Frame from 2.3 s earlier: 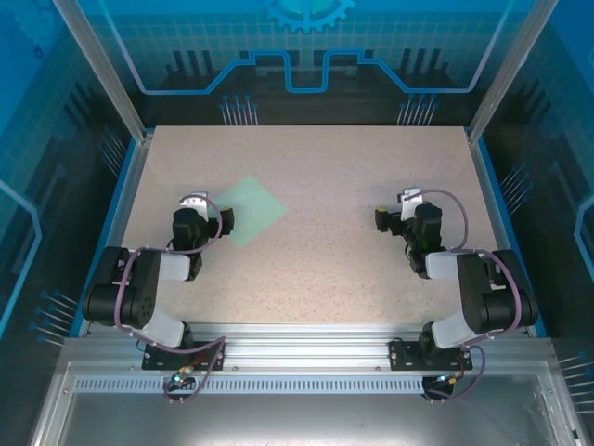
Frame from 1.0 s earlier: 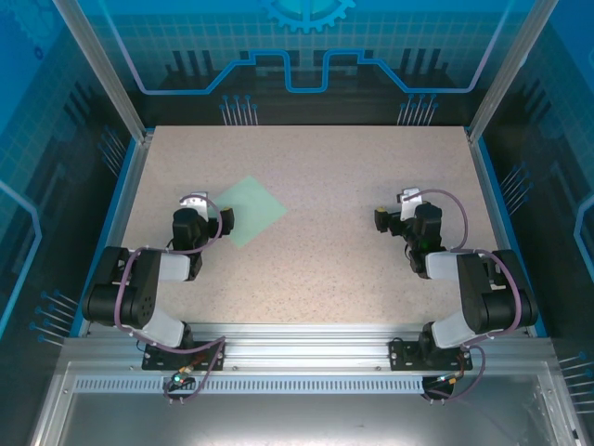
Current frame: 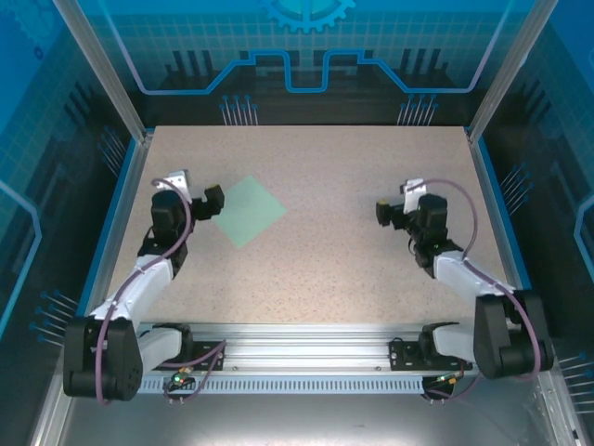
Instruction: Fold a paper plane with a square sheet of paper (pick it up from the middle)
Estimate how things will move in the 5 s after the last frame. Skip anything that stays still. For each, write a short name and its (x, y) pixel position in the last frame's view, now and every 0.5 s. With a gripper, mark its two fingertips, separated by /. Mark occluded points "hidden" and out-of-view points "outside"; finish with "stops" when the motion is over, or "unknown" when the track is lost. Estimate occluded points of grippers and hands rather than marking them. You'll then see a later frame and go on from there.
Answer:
light green square paper: (245, 211) (245, 211) (245, 211) (256, 219) (271, 228) (282, 236) (282, 236) (302, 243) (316, 247) stops
robot's left gripper: (183, 193)/(214, 187) (228, 205)/(254, 196) (248, 207)/(275, 199) (253, 225)/(281, 221) (288, 249)/(314, 255) (236, 243)/(265, 237) (211, 253)/(240, 242) (213, 257)/(242, 246) (217, 255)/(245, 245) stops
robot's right gripper: (383, 202)/(415, 197) (366, 215)/(392, 218) (347, 228)/(371, 228) (350, 236)/(375, 239) (354, 240)/(381, 244) (301, 238)/(326, 232) (268, 243)/(290, 238) (290, 253)/(311, 249) (313, 257)/(342, 248) (305, 252)/(334, 239) (299, 247)/(328, 232)

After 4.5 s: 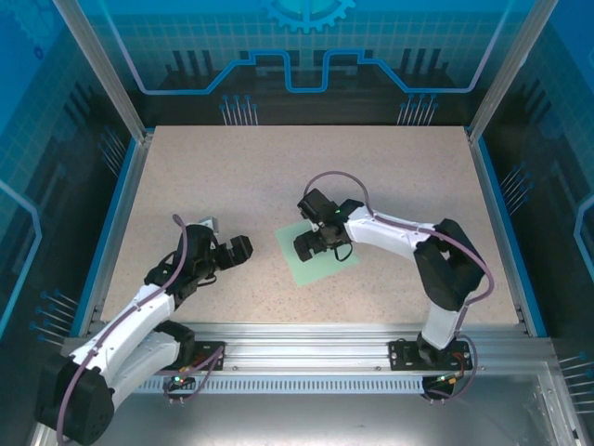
robot's left gripper: (218, 254)/(246, 244) (218, 254)/(244, 244) (217, 258)/(244, 247) (226, 256)/(253, 244) (232, 254)/(258, 241) (235, 256)/(260, 242) (238, 258)/(263, 245) stops
robot's right gripper: (305, 251)/(334, 238) (299, 248)/(328, 232) (291, 246)/(321, 233) (289, 247)/(319, 236) (300, 247)/(329, 237) (296, 248)/(325, 237) (298, 256)/(326, 245) (298, 254)/(326, 243) (298, 255)/(327, 244) (301, 254)/(326, 245) (304, 253)/(324, 246)

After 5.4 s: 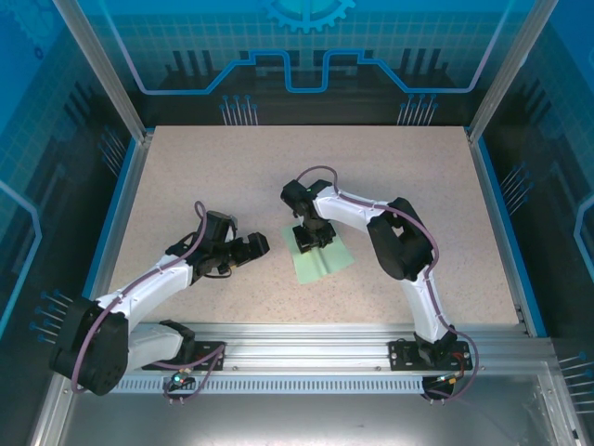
light green square paper: (316, 246) (312, 240) (306, 231) (324, 243) (332, 246) stops
robot's left gripper: (239, 259)/(265, 247) (239, 260)/(265, 248) (240, 258)/(266, 246) (257, 256)/(283, 248) (267, 257)/(294, 250) (272, 255)/(299, 248) stops
robot's right gripper: (308, 251)/(319, 247) (305, 243)/(314, 241) (309, 229)/(316, 231) (327, 242)/(344, 246) (340, 245)/(358, 248) (339, 246)/(358, 250) (333, 241)/(353, 245) (335, 246)/(355, 249) stops

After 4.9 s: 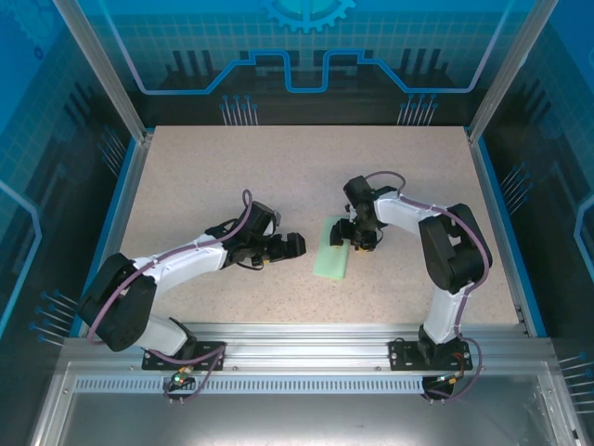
robot's left gripper: (275, 256)/(302, 250) (279, 253)/(302, 247) (310, 243)/(310, 243) (324, 244)/(324, 244) (322, 250)/(323, 250) stops
robot's right gripper: (336, 246)/(356, 249) (337, 247)/(357, 249) (337, 247)/(357, 250) (337, 247)/(357, 250) (337, 247)/(357, 250) (336, 239)/(356, 243) (333, 242)/(336, 243) (340, 250)/(343, 252) (339, 244)/(342, 246) (339, 260)/(342, 262) (334, 262)/(338, 264)

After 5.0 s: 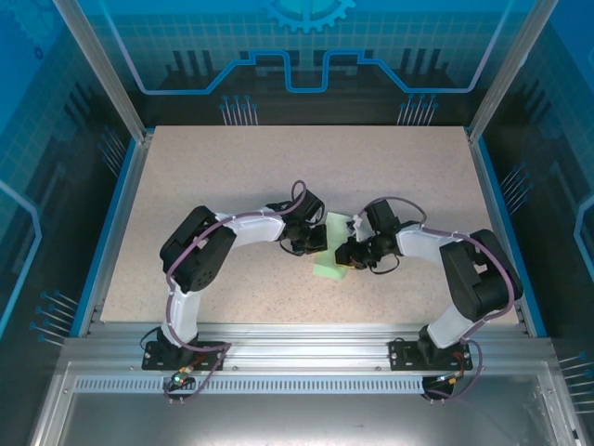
robot's right gripper: (334, 263)/(338, 264) (336, 270)/(340, 271) (338, 276)/(341, 277) (337, 279)/(341, 280) (344, 253)/(348, 254) (346, 254)/(350, 256) (345, 237)/(349, 239) (345, 240)/(348, 242) (344, 226)/(348, 229) (347, 229)/(350, 231) (347, 223)/(350, 225)

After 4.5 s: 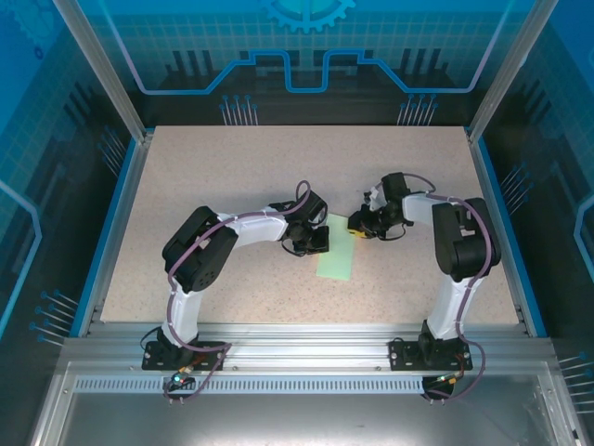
robot's left gripper: (324, 252)/(324, 252) (324, 252)/(324, 252) (324, 252)/(325, 252) (324, 252)/(325, 252) (322, 249)/(327, 248) (295, 262)/(303, 261) (297, 261)/(307, 260) (310, 256)/(320, 254) stops
robot's right gripper: (347, 229)/(350, 232) (347, 223)/(350, 225) (348, 221)/(352, 223) (348, 220)/(352, 222) (352, 207)/(360, 211) (363, 249)/(375, 253) (359, 258)/(373, 262) (347, 244)/(356, 246) (344, 251)/(352, 254) stops

